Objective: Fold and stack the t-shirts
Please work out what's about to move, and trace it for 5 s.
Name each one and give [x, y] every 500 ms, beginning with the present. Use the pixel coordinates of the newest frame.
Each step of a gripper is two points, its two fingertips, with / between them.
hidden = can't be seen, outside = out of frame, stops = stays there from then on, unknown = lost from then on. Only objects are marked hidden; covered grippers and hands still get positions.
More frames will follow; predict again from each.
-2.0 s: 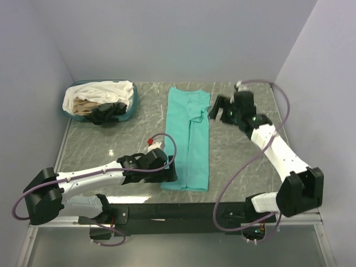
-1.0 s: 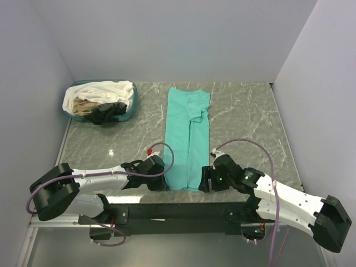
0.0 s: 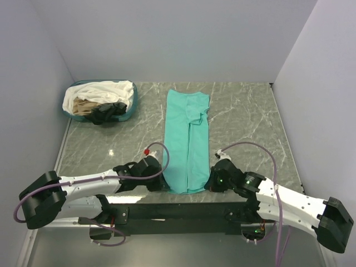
teal t-shirt: [186, 142] [187, 130] [187, 125] stops
robot's left gripper: [169, 188]/[169, 188] [174, 152]/[174, 152] [175, 130]/[175, 130] [172, 123]/[172, 123] [173, 122]/[175, 122] [169, 123]/[183, 120] [173, 137]/[187, 134] [170, 148]/[183, 144] [161, 146]/[176, 142] [165, 125]/[181, 122] [166, 122]/[175, 121]
robot's right gripper: [205, 187]/[205, 187] [203, 154]/[203, 154] [205, 133]/[205, 133] [204, 126]/[204, 126] [204, 124]/[204, 124] [198, 121]/[210, 123] [186, 136]/[197, 138] [189, 145]/[201, 147] [198, 140]/[211, 142] [205, 137]/[219, 141] [208, 126]/[217, 130]

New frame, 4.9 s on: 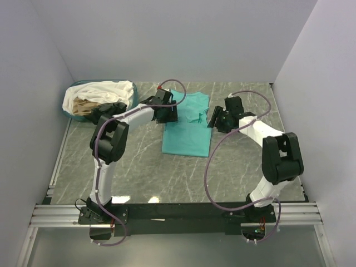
teal t-shirt: [187, 124] [187, 124] [186, 124] [183, 124] [181, 123] [181, 123] [181, 123] [181, 123] [185, 131] [187, 139] [186, 131]
robot's left gripper: [166, 122]/[177, 121] [169, 123]/[170, 123] [170, 122]/[170, 122] [166, 119]/[166, 119] [155, 123]/[166, 120] [148, 138]/[164, 134] [154, 155]/[162, 152] [164, 152]/[164, 152] [164, 160]/[164, 160] [166, 169]/[166, 169] [163, 143]/[163, 143]
robot's right gripper: [208, 126]/[217, 130] [207, 126]/[212, 128] [208, 126]/[208, 126] [205, 122]/[205, 122] [199, 122]/[206, 124] [198, 135]/[209, 137] [200, 155]/[207, 157] [201, 154]/[201, 154] [206, 160]/[206, 160] [212, 165]/[212, 165] [205, 139]/[205, 139]

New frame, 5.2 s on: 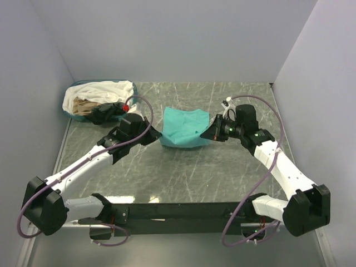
teal t-shirt: [185, 128] [184, 126] [183, 122] [184, 119] [185, 120] [185, 120] [171, 135] [144, 155] [115, 144] [99, 140] [91, 139]
robot's left gripper: [160, 134]/[160, 134] [157, 115]/[157, 115] [164, 101]/[164, 101] [165, 101]/[177, 96] [161, 105]/[175, 100] [163, 116]/[171, 114] [161, 136]/[161, 136] [122, 155]/[122, 155] [93, 145]/[93, 145] [77, 139]/[78, 139] [66, 139]/[75, 132]
robot's right gripper: [201, 135]/[201, 135] [201, 124]/[201, 124] [204, 113]/[204, 113] [205, 106]/[210, 110] [210, 105]/[221, 112] [213, 118]/[224, 124] [214, 119]/[225, 123] [215, 120]/[226, 125] [217, 120]/[229, 124] [220, 120]/[232, 125] [221, 121]/[234, 126]

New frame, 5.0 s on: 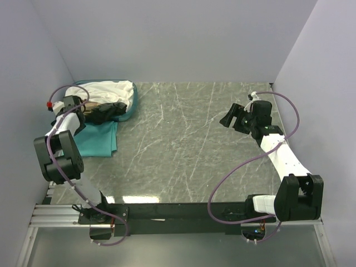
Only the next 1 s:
robot's left gripper: [66, 139]/[75, 132] [94, 110]/[110, 98] [144, 135]/[161, 131]
robot's right gripper: [221, 121]/[234, 126] [224, 118]/[238, 123] [229, 132]/[243, 136]

